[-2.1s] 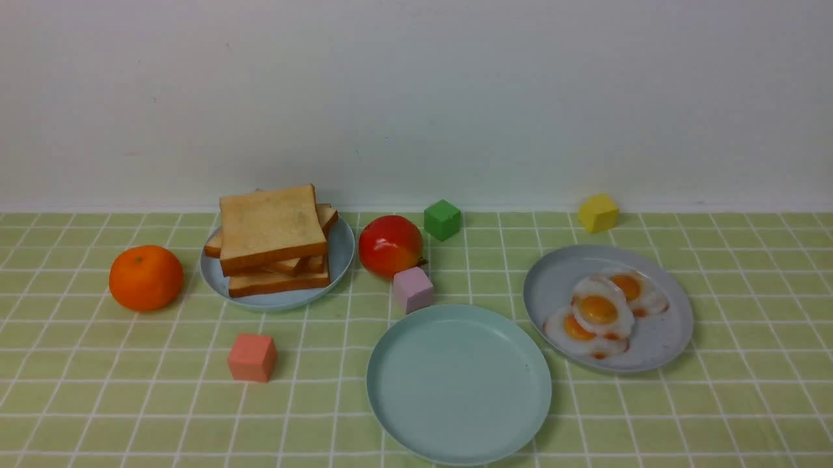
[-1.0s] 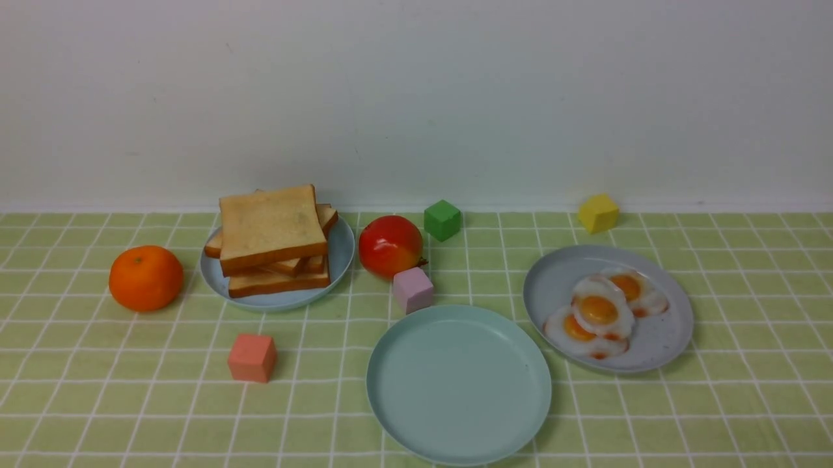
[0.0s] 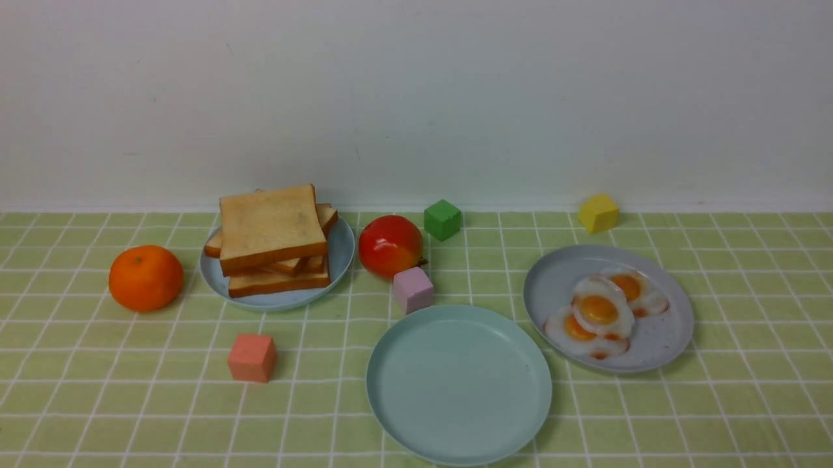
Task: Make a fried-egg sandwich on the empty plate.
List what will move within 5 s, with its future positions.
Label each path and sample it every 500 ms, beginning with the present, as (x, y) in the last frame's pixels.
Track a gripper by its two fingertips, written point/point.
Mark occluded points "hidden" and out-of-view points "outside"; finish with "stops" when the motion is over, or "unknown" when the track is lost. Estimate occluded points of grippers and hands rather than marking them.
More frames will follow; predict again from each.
toast slice: (272, 229) (272, 229) (272, 229) (272, 229) (272, 229) (272, 229) (273, 228) (278, 219) (336, 248) (432, 341) (455, 391)
robot's left gripper: outside outside outside (183, 259)/(205, 239) (185, 276)/(216, 243) (222, 274)/(247, 240) (219, 267)/(240, 236) (228, 262)/(232, 258) (274, 228)/(278, 224) (378, 383)/(383, 380) (395, 419)/(412, 408)
robot's right gripper: outside outside outside (775, 199)/(805, 206) (664, 239)/(690, 238) (653, 239)/(678, 241) (651, 242)/(676, 244) (651, 254)/(676, 255) (655, 264)/(681, 264) (665, 276)/(691, 274) (671, 281)/(697, 279)

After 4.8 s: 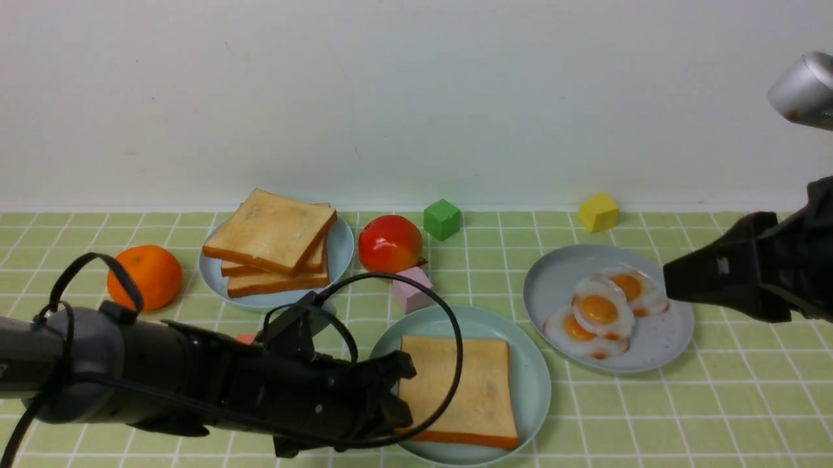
robot's left gripper: (400, 421)/(405, 417) (370, 386)/(417, 361) (401, 350)/(422, 355) (445, 285)/(445, 285) (446, 298)/(446, 298) (443, 305)/(443, 305) (443, 306)/(443, 306) (441, 310)/(442, 310) (439, 314)/(441, 314) (429, 322)/(432, 324) (421, 338)/(424, 340)
robot's right gripper: (667, 281)/(693, 279) (682, 264)/(711, 266) (676, 271)/(714, 287) (629, 268)/(656, 287) (624, 303)/(654, 316) (602, 308)/(628, 328) (608, 307)/(636, 325) (618, 318)/(632, 326) (637, 321)/(637, 321) (625, 257)/(635, 256) (609, 264)/(612, 229)

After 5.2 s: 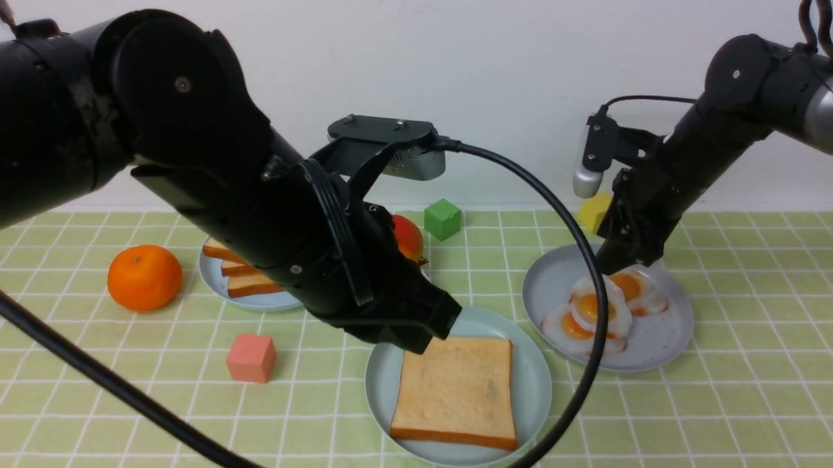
fried egg: (600, 307) (600, 307) (600, 308) (600, 308) (600, 308) (600, 308) (597, 307) (592, 305) (591, 304) (588, 306) (580, 309)
fried egg: (629, 291) (629, 291) (629, 291) (629, 291) (629, 291) (629, 291) (626, 290) (621, 288) (621, 288) (619, 289) (611, 291)
robot's right gripper: (602, 269)/(605, 238) (600, 276)/(604, 254) (595, 280)/(596, 276) (611, 231)/(611, 230) (647, 295)/(682, 304) (592, 294)/(643, 326) (591, 296)/(630, 324) (608, 315)/(618, 322) (621, 305)/(626, 308) (611, 307)/(616, 308) (588, 309)/(619, 326)

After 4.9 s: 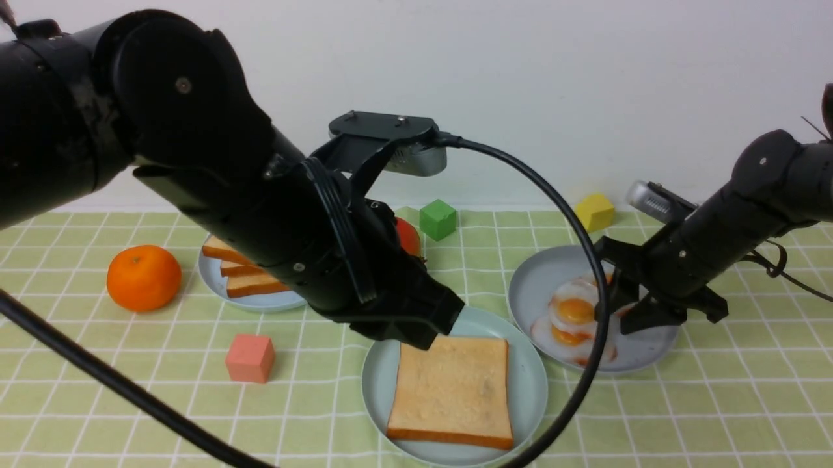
toast slice: (271, 233) (271, 233) (271, 233) (271, 233) (271, 233) (271, 233) (271, 233) (271, 233) (271, 234) (272, 236) (334, 271)
fried egg: (581, 309) (578, 309) (579, 309) (523, 320) (426, 339) (432, 378) (438, 383) stops
fried egg: (573, 337) (570, 337) (574, 338) (595, 343) stops
robot's left gripper: (420, 332)/(430, 337) (420, 332)/(430, 337) (415, 331)/(427, 337) (274, 264)/(289, 270) (198, 377)/(214, 381) (220, 342)/(238, 347) (194, 279)/(211, 276) (191, 232)/(218, 212) (188, 230)/(221, 218) (218, 249)/(234, 243) (233, 184)/(238, 182)
robot's right gripper: (597, 314)/(620, 325) (578, 312)/(604, 330) (600, 314)/(611, 321) (603, 239)/(608, 241) (449, 327)/(453, 328) (465, 342)/(498, 343) (574, 170)/(625, 154) (562, 324)/(581, 272) (569, 295)/(569, 294) (568, 282)/(568, 282) (579, 265)/(580, 264)

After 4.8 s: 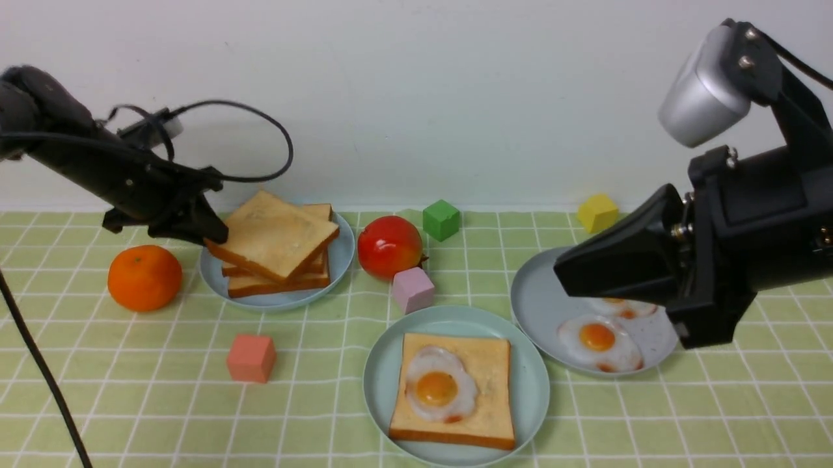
toast slice: (272, 237) (426, 323) (465, 369) (458, 374) stops
robot's left gripper: (217, 237)/(223, 235) (359, 253)/(363, 255) (423, 328)/(426, 333) (416, 322)/(419, 326) (413, 318)/(419, 326) (409, 267)/(436, 286) (381, 201)/(398, 203) (213, 397)/(213, 397) outside outside outside
robot's right gripper: (567, 274)/(567, 274) (624, 275)/(624, 273) (630, 376)/(631, 373) (622, 409)/(623, 404) (614, 379)/(617, 372) (609, 373)/(616, 363) (712, 369)/(726, 361) outside outside stops

